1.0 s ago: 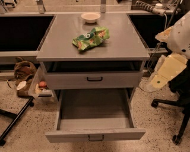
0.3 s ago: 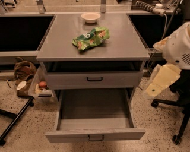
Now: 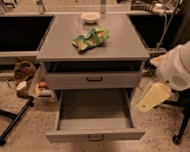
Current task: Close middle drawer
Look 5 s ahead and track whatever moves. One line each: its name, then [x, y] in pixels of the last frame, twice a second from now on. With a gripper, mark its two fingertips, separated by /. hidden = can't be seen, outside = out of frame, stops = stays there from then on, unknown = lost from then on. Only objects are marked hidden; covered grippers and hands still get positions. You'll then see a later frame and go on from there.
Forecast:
gray drawer with black handle: [95, 113] [95, 113] [95, 113] [95, 113] [95, 113] [95, 113] [95, 113] [95, 113] [95, 113] [95, 111] [95, 105]
robot gripper: [138, 110]/[151, 61] [126, 128]/[144, 83] [118, 137]/[137, 95] [115, 143]/[133, 108] [112, 148]/[129, 121] [110, 151]/[126, 131] [113, 151]/[127, 134] [115, 151]/[127, 138] [116, 151]/[126, 140] [110, 151]/[119, 137] [103, 150]/[109, 129]

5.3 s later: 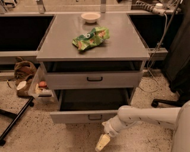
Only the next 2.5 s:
gray drawer with black handle: [95, 100] [94, 99] [94, 97] [94, 94] [94, 91] [94, 88]
robot gripper: [97, 149]/[103, 124] [97, 148]/[103, 122] [96, 143]/[102, 117] [95, 136]/[99, 112] [93, 132]/[97, 109] [92, 130]/[96, 107]

